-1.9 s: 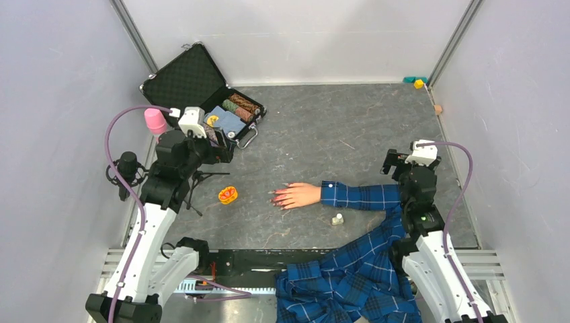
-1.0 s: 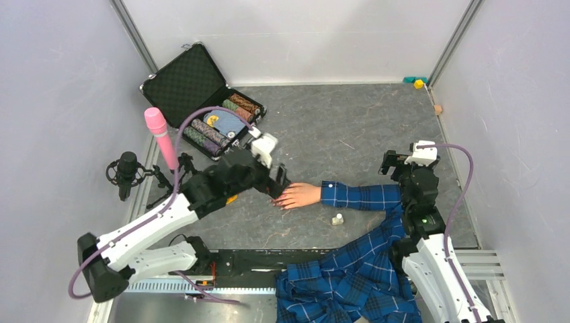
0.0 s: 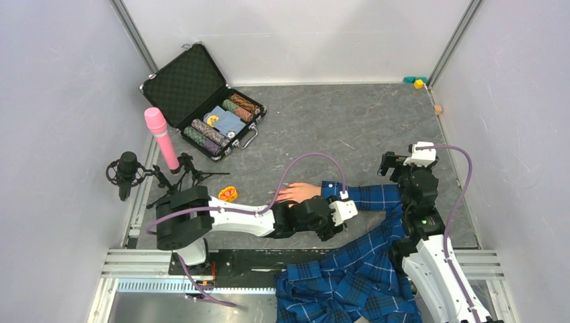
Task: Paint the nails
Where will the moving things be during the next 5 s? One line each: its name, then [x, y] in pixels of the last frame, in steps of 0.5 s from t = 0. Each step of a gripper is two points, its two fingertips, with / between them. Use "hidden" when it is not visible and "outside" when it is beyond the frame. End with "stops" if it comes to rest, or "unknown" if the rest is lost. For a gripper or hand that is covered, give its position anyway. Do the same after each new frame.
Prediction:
nail polish bottle: hidden hidden hidden hidden hidden [300, 192] [300, 202] [299, 202] [298, 199] [295, 191] [297, 179]
robot's left gripper: [336, 213]/[341, 229] [341, 215]/[345, 225] [343, 217]/[346, 223] [339, 210]/[340, 212] [311, 183]/[313, 183] [303, 185]/[304, 186] [302, 196]/[303, 197] [302, 194]/[303, 195] [301, 191]/[302, 191] [296, 182]/[297, 183] [287, 181]/[299, 181]
robot's right gripper: [384, 154]/[413, 157] [384, 154]/[412, 157] [383, 154]/[412, 157] [380, 155]/[408, 156] [334, 177]/[352, 163] [308, 207]/[315, 183] [300, 210]/[302, 196] [298, 210]/[299, 202] [298, 202]/[299, 197] [294, 194]/[297, 189] [295, 187]/[299, 183]

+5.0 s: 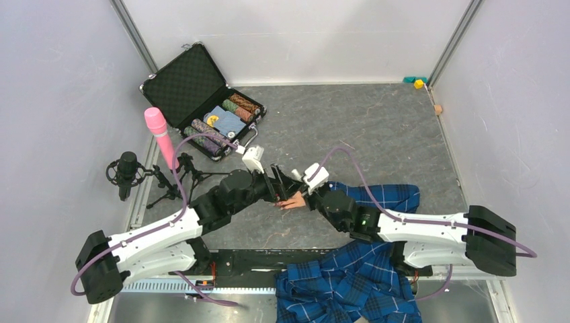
nail polish bottle: [297, 178] [316, 171] [302, 184] [300, 190] [299, 196] [301, 194] [298, 191] [297, 190] hidden [308, 178] [303, 182]
robot's left gripper: [285, 182]/[301, 182] [280, 176]/[297, 182] [295, 177]/[305, 190] [302, 186]/[307, 195] [305, 187]/[306, 188] [304, 184]/[305, 185] [301, 182]/[303, 182] [296, 181]/[298, 181] [293, 181]/[295, 180] [274, 170]/[294, 169] [279, 174]/[297, 185]
robot's right gripper: [298, 184]/[302, 180] [314, 176]/[319, 173] [297, 195]/[299, 190] [295, 202]/[297, 196] [297, 200]/[298, 195] [298, 197]/[300, 193] [297, 194]/[301, 190] [295, 192]/[299, 188] [293, 191]/[298, 187] [307, 182]/[312, 179] [303, 186]/[305, 181]

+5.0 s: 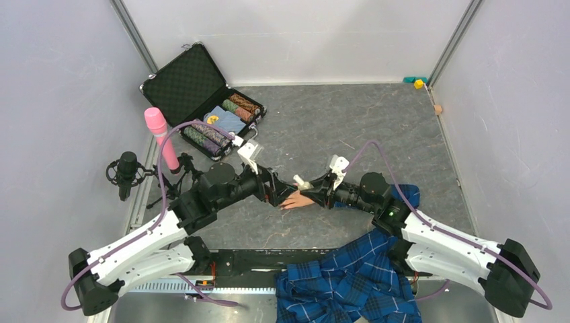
nail polish bottle: [302, 183] [297, 201] [297, 202] [298, 199] [296, 191] [291, 181] [286, 179] [293, 168] [299, 173] [294, 183] [291, 191]
robot's left gripper: [278, 173]/[296, 185] [289, 177]/[300, 191] [297, 184]/[302, 194] [301, 188]/[302, 190] [300, 180]/[302, 181] [294, 171]/[296, 171] [287, 171]/[289, 170] [273, 176]/[287, 171] [275, 175]/[292, 177] [286, 178]/[298, 186] [289, 182]/[296, 187]
robot's right gripper: [301, 191]/[303, 186] [295, 204]/[296, 199] [296, 205]/[297, 199] [297, 203]/[297, 198] [297, 194]/[299, 189] [294, 185]/[297, 181] [289, 184]/[293, 180] [294, 176]/[299, 172] [299, 180]/[303, 177] [292, 196]/[294, 191] [290, 198]/[291, 193]

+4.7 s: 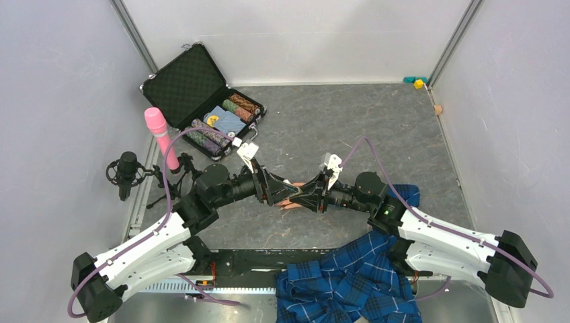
nail polish bottle: [291, 186] [291, 194] [290, 190] hidden hidden [318, 159] [311, 169] [301, 183] [297, 191] stops
robot's left gripper: [288, 181]/[297, 188] [291, 183]/[294, 185] [292, 181]/[293, 182] [289, 178]/[291, 178] [287, 176]/[288, 175] [279, 176]/[293, 175] [281, 176]/[295, 182] [290, 181]/[300, 188] [295, 183]/[301, 190] [298, 187]/[299, 188] [296, 184]/[297, 185]
robot's right gripper: [290, 197]/[292, 192] [289, 199]/[291, 194] [289, 194]/[292, 189] [290, 189]/[294, 185] [288, 185]/[293, 182] [309, 170]/[314, 167] [315, 169]/[320, 166] [299, 195]/[301, 190] [296, 200]/[297, 195] stops

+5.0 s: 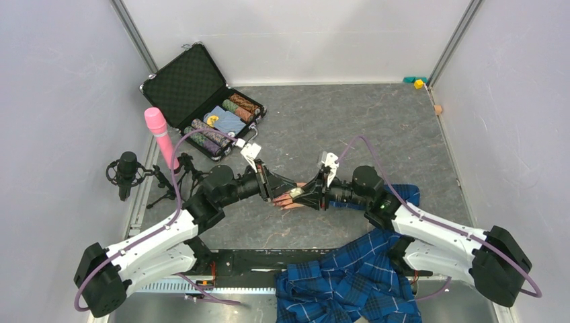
nail polish bottle: [294, 193] [286, 183] [281, 178] hidden [302, 169] [296, 179] [290, 188] [290, 191] [290, 188] hidden hidden
robot's left gripper: [295, 183]/[296, 184] [286, 175]/[288, 174] [281, 172]/[282, 171] [279, 177]/[292, 174] [268, 164]/[284, 171] [283, 175]/[292, 186] [289, 179]/[293, 185] [292, 183]/[293, 184] [292, 179]/[293, 180] [288, 172]/[290, 172] [286, 172]/[288, 171]
robot's right gripper: [294, 197]/[295, 192] [288, 187]/[291, 182] [284, 183]/[288, 179] [293, 175]/[298, 172] [306, 173]/[310, 169] [292, 193]/[293, 187] [289, 198]/[290, 193] [289, 198]/[290, 193] [290, 192]/[292, 187] [289, 183]/[293, 179] [289, 182]/[293, 178]

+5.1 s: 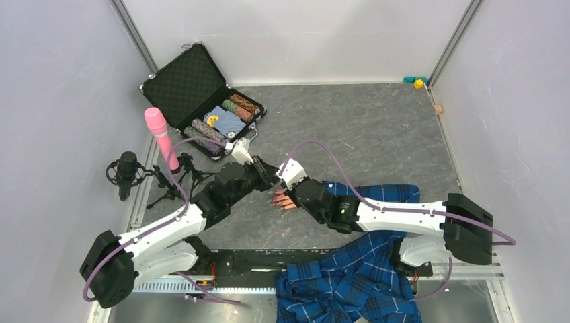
nail polish bottle: hidden [299, 166] [297, 171] [292, 181] [290, 187] [290, 187] [286, 181] hidden [287, 179] [289, 191] [290, 200]
robot's left gripper: [286, 172]/[287, 172] [275, 172]/[291, 171] [282, 172]/[295, 179] [290, 177]/[296, 182] [292, 178]/[294, 180] [293, 179]/[294, 179] [289, 172]/[290, 172] [284, 174]/[286, 173] [277, 173]/[292, 174] [277, 174]/[291, 181] [287, 183]/[294, 190]
robot's right gripper: [288, 182]/[293, 178] [300, 172]/[305, 169] [296, 179]/[299, 175] [290, 193]/[291, 187] [289, 194]/[290, 189] [290, 192]/[291, 188] [287, 184]/[291, 179] [286, 183]/[290, 179] [299, 171]/[304, 168] [298, 188]/[301, 184] [290, 205]/[290, 200]

